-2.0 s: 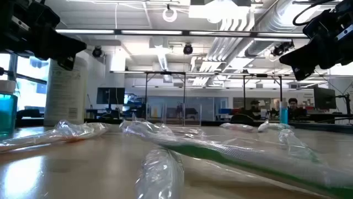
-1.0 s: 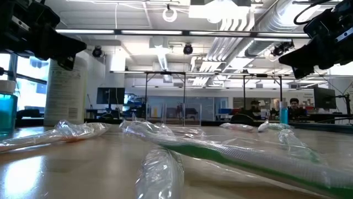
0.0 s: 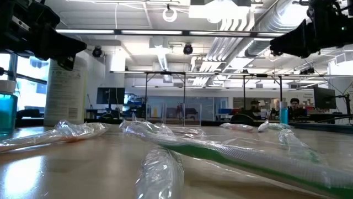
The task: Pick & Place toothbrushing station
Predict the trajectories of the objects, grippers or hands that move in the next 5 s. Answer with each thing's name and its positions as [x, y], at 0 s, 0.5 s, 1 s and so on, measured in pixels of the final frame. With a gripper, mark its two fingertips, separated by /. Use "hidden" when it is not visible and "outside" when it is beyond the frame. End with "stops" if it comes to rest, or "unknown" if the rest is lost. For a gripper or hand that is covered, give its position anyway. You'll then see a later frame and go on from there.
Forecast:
small blue mouthwash bottle: [283, 114] [283, 114] [283, 114] [283, 114] [283, 114] [283, 114] [283, 114] [284, 114] [286, 114] [282, 103] [256, 72]
robot's right gripper: [269, 45]/[269, 49] [264, 39]/[271, 43] [267, 51]/[277, 53] [276, 79]/[288, 79] [279, 96]/[292, 94] [280, 100]/[293, 98] [278, 109]/[290, 106] [282, 111]/[289, 110] [285, 111]/[290, 110] [281, 98]/[285, 97] [251, 66]/[254, 67]

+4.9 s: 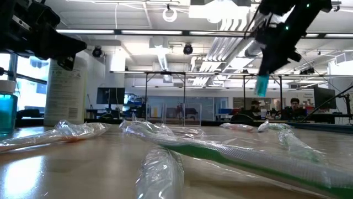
small blue mouthwash bottle: [263, 82] [228, 35] [195, 39] [178, 73] [180, 92] [185, 96] [183, 95] [183, 103] [188, 108] stops
clear acrylic holder: [183, 114] [183, 114] [183, 114] [183, 114] [183, 114] [188, 114] [188, 114] [188, 114] [192, 114] stops
robot's right gripper: [259, 75]/[262, 76] [226, 27]/[228, 30] [194, 32]/[196, 35] [177, 66]/[179, 68] [179, 85]/[182, 85] [183, 88]/[186, 89] [181, 88]/[184, 88] [181, 97]/[183, 97] [187, 102]/[189, 102] [187, 103]/[190, 103] [189, 103]/[192, 103]

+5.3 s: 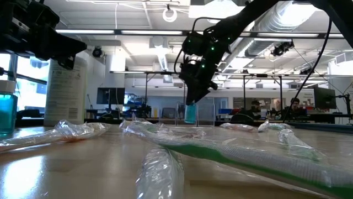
robot's left gripper: [85, 52]/[84, 52] [85, 52]/[84, 52] [85, 52]/[84, 52] [85, 52]/[84, 52] [85, 52]/[84, 52] [85, 52]/[84, 52] [85, 52]/[84, 52] [85, 52]/[84, 52] [84, 52]/[84, 51] [87, 28]/[86, 28] [93, 28]/[88, 22]
robot's right gripper: [188, 103]/[192, 103] [188, 102]/[191, 103] [188, 102]/[191, 103] [188, 102]/[192, 102] [187, 102]/[192, 101] [185, 99]/[192, 98] [194, 63]/[200, 64] [262, 29]/[266, 34] [306, 19]/[311, 24] [291, 53]/[295, 55] [278, 49]/[283, 51]

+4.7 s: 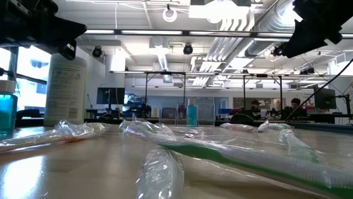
robot's left gripper: [87, 29]/[87, 28] [97, 24]/[89, 13] [109, 22]/[101, 10] [130, 29]/[125, 19] [138, 47]/[130, 38] [140, 54]/[132, 51] [140, 55]/[132, 52] [138, 83]/[131, 84] [141, 107]/[139, 108] [137, 127]/[133, 131] [135, 131]/[132, 133]
robot's right gripper: [282, 55]/[287, 56] [277, 47]/[282, 48] [275, 34]/[280, 33] [277, 41]/[283, 40] [277, 42]/[283, 42] [276, 42]/[282, 42] [275, 45]/[281, 44] [274, 45]/[280, 45] [273, 45]/[280, 45] [273, 46]/[279, 46] [272, 50]/[278, 50]

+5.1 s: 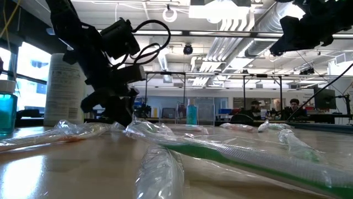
wrapped orange and white toothbrush: [161, 129] [164, 117] [180, 84] [196, 51] [208, 36] [215, 46] [218, 52] [218, 56] [220, 54] [224, 52] [227, 52]
robot's left gripper: [133, 132]/[133, 133] [135, 111]/[135, 111] [157, 42]/[157, 42] [166, 29]/[166, 29] [169, 29]/[169, 29] [182, 30]/[182, 30] [193, 37]/[193, 37] [187, 36]/[187, 36] [189, 32]/[189, 32] stops
robot's right gripper: [270, 50]/[276, 50] [257, 48]/[262, 51] [249, 16]/[247, 27] outside/[227, 21] [210, 4]/[202, 34] [203, 10]/[195, 36] [203, 18]/[196, 43] [217, 3]/[204, 31] [207, 42]/[204, 61] [208, 31]/[202, 53] [209, 31]/[202, 53]

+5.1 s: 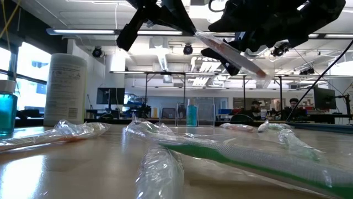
wrapped orange and white toothbrush: [227, 53] [233, 44] [235, 44] [226, 55] [223, 60] [222, 56] [227, 45] [232, 34] [224, 41] [207, 59] [198, 73]
robot's left gripper: [194, 33]/[194, 33] [199, 27]/[199, 27] [200, 26]/[200, 26] [201, 26]/[201, 26] [206, 20]/[199, 34] [192, 25]/[185, 40] [147, 38]/[138, 40] [141, 52]/[135, 52] [136, 51]/[130, 50] [140, 37]/[135, 33] [143, 31]/[139, 27]
robot's right gripper: [209, 31]/[202, 53] [209, 32]/[202, 53] [206, 32]/[200, 50] [203, 42]/[203, 44] [203, 50]/[203, 52] [212, 48]/[212, 48] [229, 35]/[229, 36] [231, 25]/[231, 26] [217, 32]/[218, 33] [199, 52]/[199, 52] [195, 70]/[196, 70]

